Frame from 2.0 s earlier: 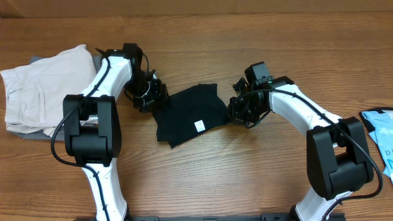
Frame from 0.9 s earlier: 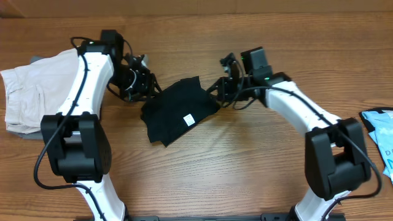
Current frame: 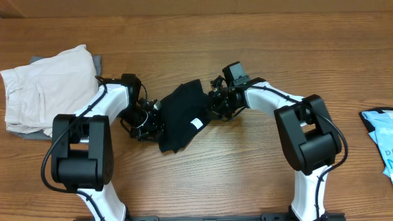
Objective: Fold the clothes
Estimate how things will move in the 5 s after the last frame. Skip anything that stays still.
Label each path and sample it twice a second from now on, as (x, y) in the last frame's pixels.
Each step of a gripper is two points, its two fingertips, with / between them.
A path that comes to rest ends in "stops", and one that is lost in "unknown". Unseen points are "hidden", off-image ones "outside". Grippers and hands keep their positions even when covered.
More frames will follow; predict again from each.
black folded garment with white tag: (183, 115) (188, 115) (191, 117) (204, 123) (203, 124) (197, 128) (193, 131) (191, 131) (191, 131) (192, 130) (194, 129)
robot's left gripper: (158, 141)/(168, 137) (151, 87)/(162, 87) (164, 117)/(164, 117) (200, 137)/(200, 137) (191, 77)/(199, 80) (188, 104)/(189, 105) (167, 117)/(170, 117) (160, 97)/(175, 98) (170, 97)/(188, 102) (183, 99)/(193, 105) (181, 107)/(191, 112)
robot's right gripper: (201, 115)/(202, 115) (227, 88)/(229, 89) (229, 96)/(231, 96) (239, 111)/(244, 113) (230, 124)/(233, 124) (219, 132)/(222, 133) (219, 135)/(222, 136) (208, 137)/(210, 138) (224, 110)/(227, 112) (232, 137)/(237, 140) (214, 139)/(216, 139)

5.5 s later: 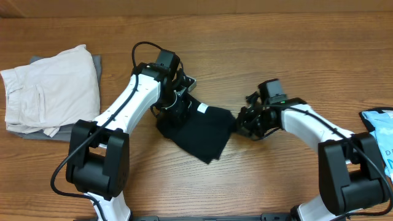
black folded garment with white tag: (196, 128) (201, 126) (201, 126) (202, 126) (202, 125) (203, 124) (205, 125) (206, 127) (209, 129) stops
robot's left gripper: (174, 110)/(186, 115) (164, 109)/(178, 114) (177, 112)/(182, 114) (177, 110)/(179, 110) (166, 105)/(176, 106) (163, 111)/(176, 112) (160, 111)/(180, 112) (178, 115)/(194, 114) (188, 125)/(200, 124) (182, 129)/(196, 126) (197, 135)/(200, 134)
robot's right gripper: (231, 129)/(231, 129) (237, 131)/(243, 135) (223, 137)/(228, 139) (230, 141)/(230, 141) (230, 138)/(236, 142) (233, 130)/(234, 130) (236, 135)/(242, 139) (233, 126)/(236, 128) (224, 139)/(225, 140) stops

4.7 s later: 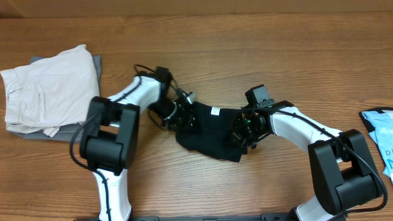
black folded garment with white tag: (211, 131) (211, 132) (169, 106) (115, 78) (62, 71) (59, 77) (52, 84) (52, 84) (50, 85) stops
robot's left gripper: (190, 132)/(201, 131) (195, 134)/(197, 133) (166, 105)/(169, 105) (100, 84)/(102, 83) (53, 81)/(55, 80) (46, 98)/(57, 91) (1, 110)/(20, 86) (60, 85)/(60, 85) (52, 103)/(60, 97) (21, 66)/(42, 55) (88, 92)/(129, 94)
robot's right gripper: (225, 141)/(225, 141) (225, 141)/(225, 141) (236, 118)/(236, 118) (237, 117)/(237, 117) (237, 117)/(238, 117) (238, 120)/(238, 121) (239, 120)/(239, 121) (239, 119)/(239, 119) (239, 120)/(240, 120) (242, 117)/(243, 117) (258, 81)/(270, 81)

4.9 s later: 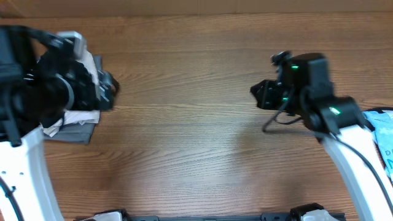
robot's left gripper: (77, 88)/(117, 87) (101, 96)/(142, 100) (99, 95)/(141, 99) (99, 95)/(141, 99) (99, 95)/(141, 99) (99, 95)/(141, 99) (99, 95)/(141, 99) (99, 95)/(141, 99) (96, 84)/(139, 87) (78, 70)/(123, 71) (85, 122)/(125, 122)
robot's right gripper: (252, 90)/(253, 91) (264, 93)/(297, 87) (261, 100)/(293, 96) (277, 99)/(314, 94) (287, 118)/(322, 118) (279, 131)/(311, 129) (273, 132)/(303, 130) stops

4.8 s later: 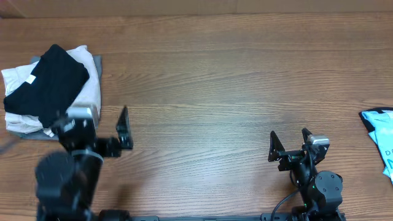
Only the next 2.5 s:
robot's left gripper: (81, 109)/(123, 108) (93, 133)/(130, 132) (105, 130)/(138, 130) stops

